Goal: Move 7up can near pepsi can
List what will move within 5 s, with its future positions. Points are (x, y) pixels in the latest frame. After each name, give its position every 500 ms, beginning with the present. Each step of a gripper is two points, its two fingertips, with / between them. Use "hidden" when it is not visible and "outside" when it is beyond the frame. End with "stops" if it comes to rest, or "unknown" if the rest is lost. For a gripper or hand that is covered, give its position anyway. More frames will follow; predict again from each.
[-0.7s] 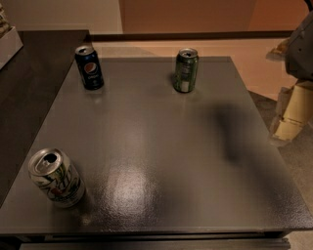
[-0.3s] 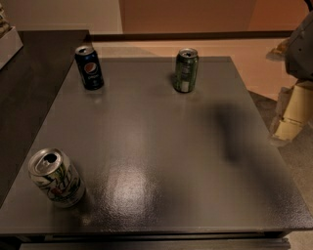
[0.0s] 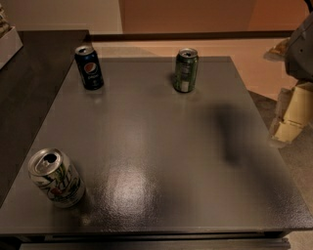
silver and green 7up can: (57, 178) (57, 178) (57, 178) (57, 178) (57, 178) (57, 178) (57, 178) (57, 178) (57, 177) (60, 166) (69, 134)
robot gripper with beige fingers: (276, 144)/(266, 57) (248, 160)/(237, 65) (210, 176)/(199, 79) (170, 190)/(162, 93) (135, 201)/(130, 104) (106, 209)/(103, 115) (85, 215)/(84, 127) (65, 220)/(64, 139) (52, 210)/(54, 148) (48, 185)/(53, 143) (55, 148)/(61, 114)

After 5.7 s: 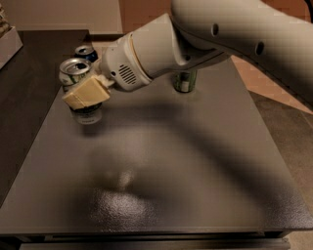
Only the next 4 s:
silver and green 7up can: (81, 91) (79, 77) (81, 70) (86, 68) (92, 71) (96, 76) (97, 80) (97, 82) (100, 86)
robot gripper with beige fingers: (65, 99)/(70, 76) (61, 83)/(68, 62) (63, 75)/(70, 57) (69, 74)/(76, 56) (76, 76)/(83, 59) (80, 80)/(86, 63) (83, 84)/(89, 67) (82, 87)/(88, 69) (73, 101)/(89, 62)

